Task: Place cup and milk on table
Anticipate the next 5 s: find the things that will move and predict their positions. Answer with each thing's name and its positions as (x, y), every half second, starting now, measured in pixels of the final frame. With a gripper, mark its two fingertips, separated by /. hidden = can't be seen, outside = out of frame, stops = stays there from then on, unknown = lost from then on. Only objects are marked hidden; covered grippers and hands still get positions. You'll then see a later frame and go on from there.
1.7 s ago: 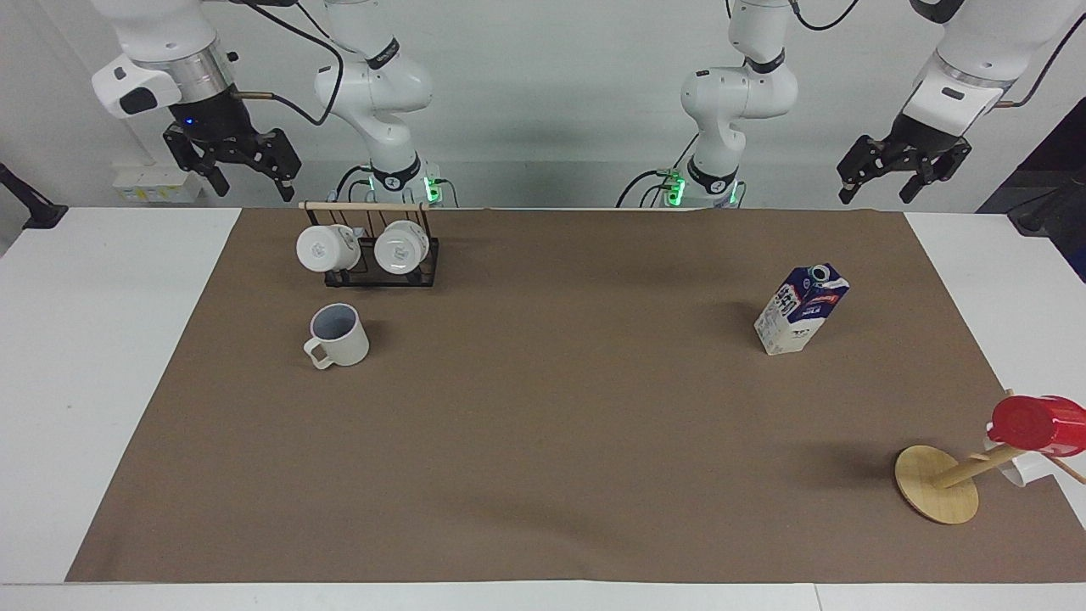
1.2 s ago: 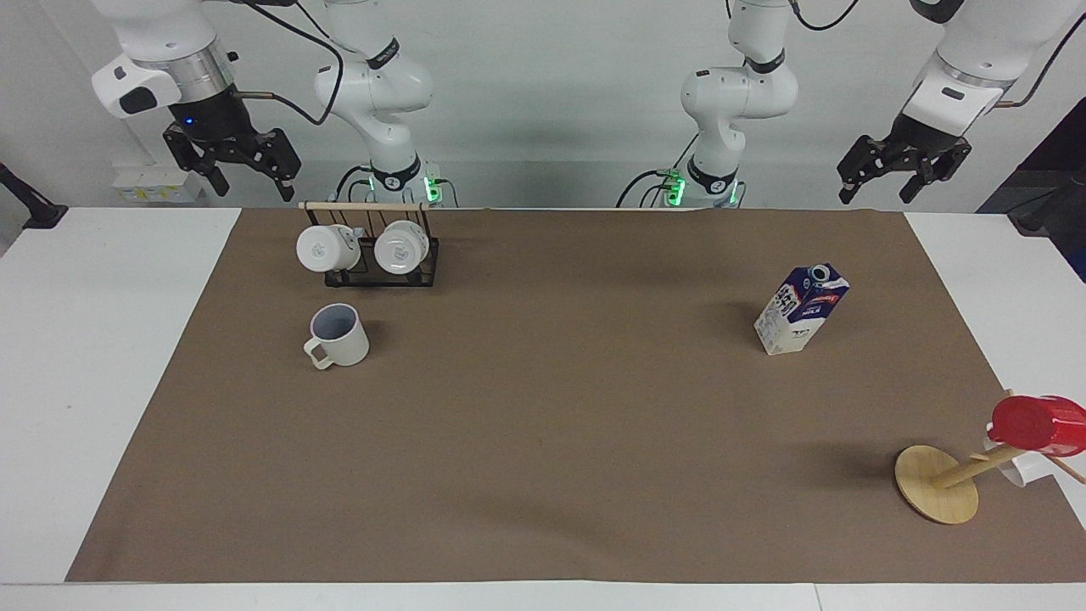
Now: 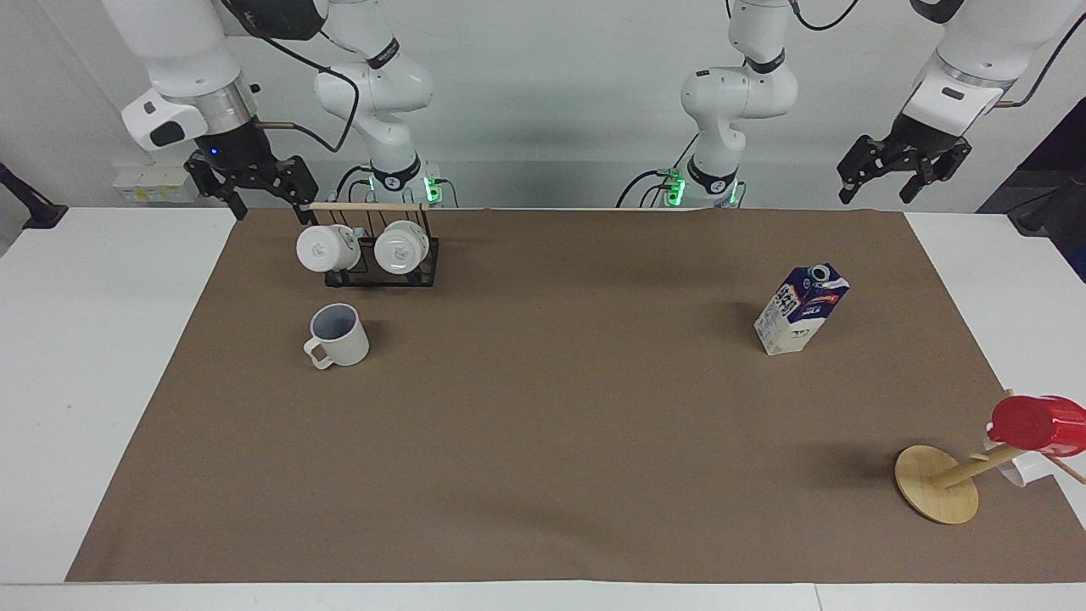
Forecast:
white mug with dark interior: (338, 336) (338, 336) (338, 336) (338, 336) (338, 336) (339, 341) (337, 340) (348, 325) (395, 309) (479, 299) (531, 308)
robot's right gripper: (246, 218)/(305, 222) (304, 277)/(357, 282) (329, 324)/(377, 328) (334, 337)/(381, 342) (335, 336)/(379, 341) (352, 341)/(365, 343) (357, 348)/(359, 348) (357, 322)/(359, 322) (422, 307)/(424, 308) (496, 305)/(498, 306) (556, 314)/(557, 315)

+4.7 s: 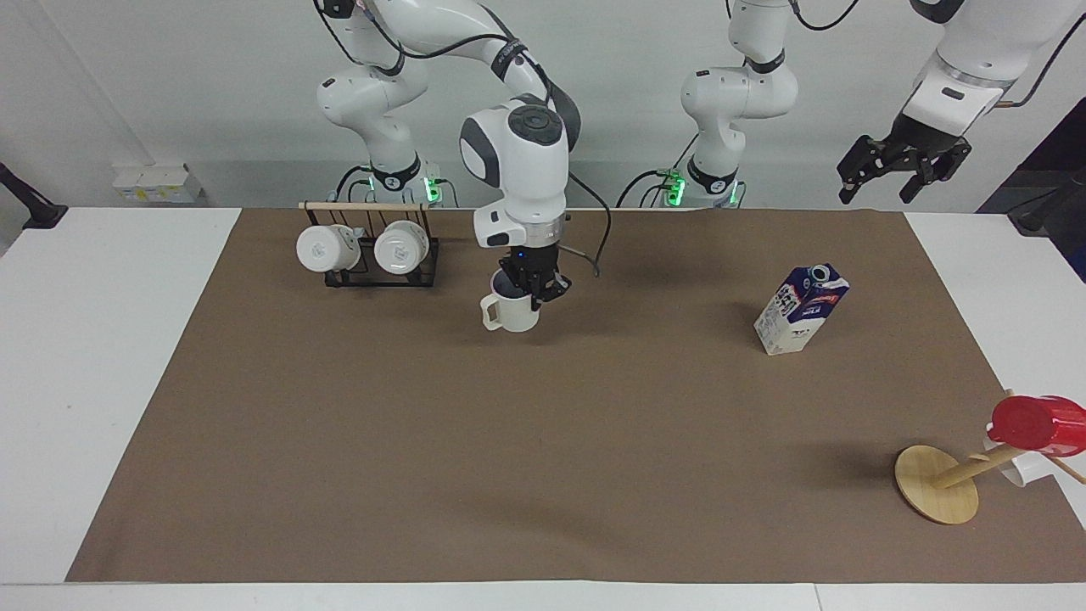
white mug with dark interior: (512, 300) (548, 316) (555, 327) stops
robot's left gripper: (847, 199)/(903, 198) (847, 199)/(902, 198) (847, 199)/(902, 198) (847, 199)/(902, 198) (847, 198)/(903, 197) (841, 200)/(896, 199) (819, 229)/(870, 228) (802, 259)/(851, 257) (791, 274)/(838, 273) (796, 278)/(834, 277) (800, 280)/(828, 279)
robot's right gripper: (531, 308)/(533, 309) (567, 323)/(569, 324) (576, 336)/(577, 337) (574, 340)/(576, 341) (572, 339)/(576, 341) (557, 314)/(593, 331) (506, 265)/(554, 282) (420, 238)/(473, 250) (340, 220)/(395, 230) (286, 209)/(343, 217) (232, 189)/(290, 195)

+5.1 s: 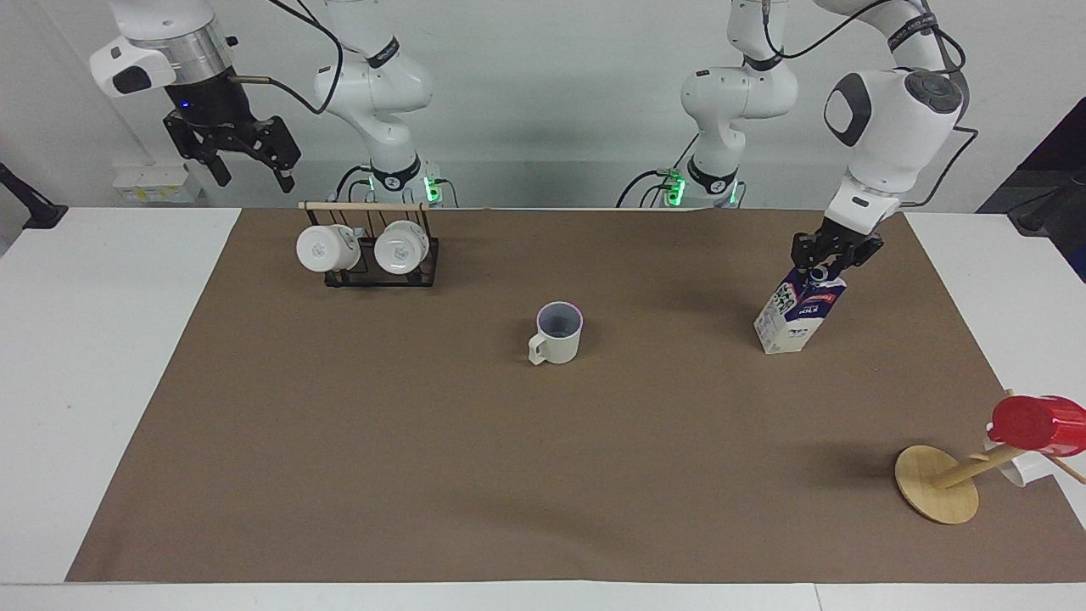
blue and white milk carton: (799, 309) (799, 309) (786, 312) (697, 306) (644, 302) (630, 312) stops
robot's left gripper: (800, 280)/(827, 279) (802, 281)/(826, 279) (791, 280)/(811, 277) (695, 270)/(716, 269) (642, 268)/(663, 267) (626, 283)/(647, 282) (616, 280)/(659, 278) (640, 248)/(692, 246) (735, 215)/(787, 212) (792, 212)/(844, 208) (811, 204)/(863, 199)

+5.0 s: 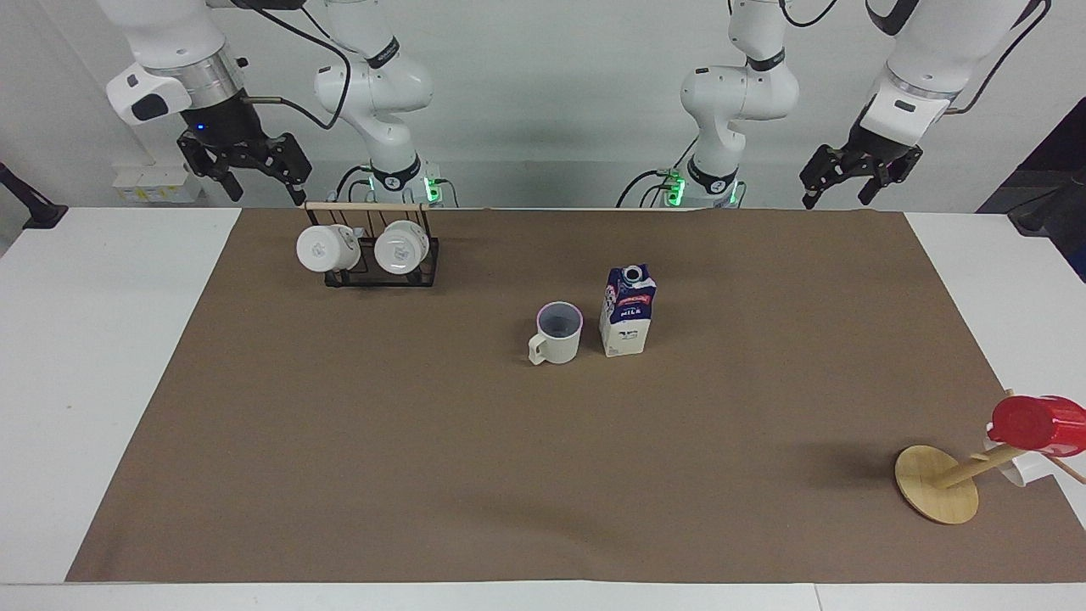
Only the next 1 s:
robot's left gripper: (810, 205)/(862, 200) (827, 200)/(880, 194) (839, 204)/(892, 197)

